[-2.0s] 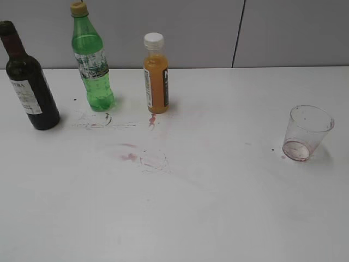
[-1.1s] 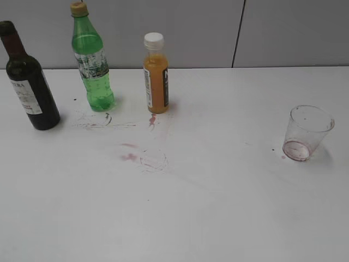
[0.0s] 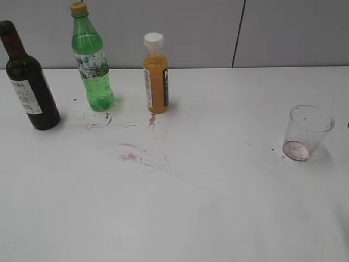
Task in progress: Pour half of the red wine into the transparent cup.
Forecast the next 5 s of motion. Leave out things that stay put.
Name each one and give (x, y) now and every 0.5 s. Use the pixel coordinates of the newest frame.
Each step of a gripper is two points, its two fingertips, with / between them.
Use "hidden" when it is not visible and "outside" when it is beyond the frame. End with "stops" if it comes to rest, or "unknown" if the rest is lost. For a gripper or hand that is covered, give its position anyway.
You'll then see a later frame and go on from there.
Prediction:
transparent cup: (306, 133) (306, 133) (306, 133) (306, 133) (306, 133) (306, 133) (306, 133) (306, 132) (307, 132) (298, 129) (243, 102)
robot's right gripper: outside (324, 125)/outside (303, 135)/(340, 133) (302, 158)/(341, 156) (292, 150)/(329, 149) (284, 153)/(319, 154) (281, 146)/(314, 149) (282, 139)/(314, 143) (283, 138)/(310, 141) (281, 137)/(306, 140) (223, 113)/(242, 104)

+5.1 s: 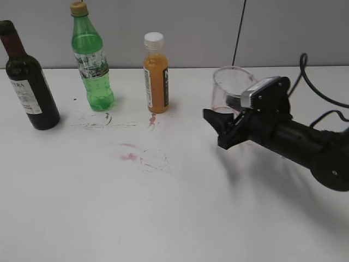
transparent cup: (232, 96) (169, 114) (141, 130) (139, 138) stops
robot's right gripper: (207, 111)/(224, 100) (149, 137)/(155, 118) (126, 152)/(129, 131) (126, 165)/(127, 144) (127, 169)/(128, 143) (152, 168)/(151, 143) (180, 151)/(181, 127) (205, 75)/(218, 54) (290, 1)/(322, 2) (324, 39)/outside outside

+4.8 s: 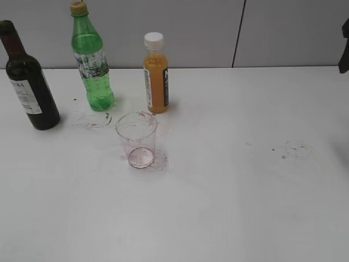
robot's right gripper: (345, 65)/outside outside outside outside outside outside outside outside stops

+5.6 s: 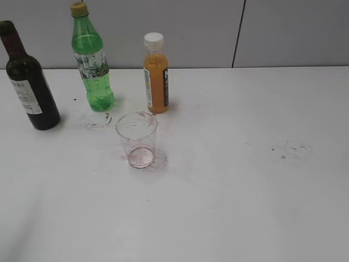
red wine bottle: (29, 81) (29, 81) (29, 81) (29, 81) (29, 81) (30, 80) (28, 80) (21, 81) (15, 81) (13, 78) (20, 87)
robot's left gripper: outside outside outside/(12, 68) outside/(28, 89) (11, 91)/(45, 92) (29, 85)/(60, 87) (35, 86)/(63, 88) (37, 86)/(61, 88) (17, 94)/(44, 95) (8, 90)/(39, 93) (11, 93)/(42, 100)

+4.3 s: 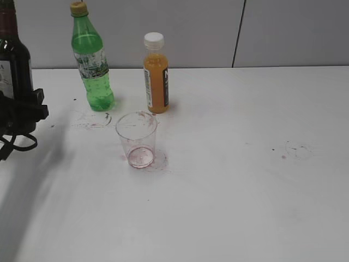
red wine bottle: (12, 72) (14, 86) (29, 89) (35, 92) (39, 96) (38, 102) (41, 113) (43, 112) (46, 108) (50, 107) (55, 106)
robot's left gripper: (8, 82)/(38, 85) (6, 94)/(37, 98) (16, 91)/(47, 101) (16, 93)/(47, 107) (21, 91)/(50, 108) (15, 96)/(44, 116) (20, 100)/(45, 123) (16, 102)/(39, 128) (16, 90)/(37, 117) (17, 90)/(36, 117) (24, 84)/(41, 112)

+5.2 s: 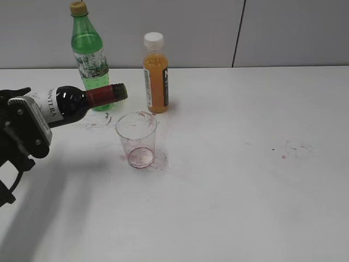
red wine bottle: (57, 106) (60, 112) (61, 112) (61, 112) (61, 113) (60, 113) (59, 112) (60, 112) (65, 112) (63, 106) (44, 81)
robot's left gripper: (26, 83)/(41, 111) (29, 84)/(41, 113) (30, 83)/(41, 111) (30, 83)/(40, 111) (30, 83)/(39, 111) (29, 83)/(38, 111) (28, 83)/(37, 111) (27, 82)/(37, 110) (29, 83)/(40, 111) (45, 90)/(64, 117) (37, 77)/(67, 93)

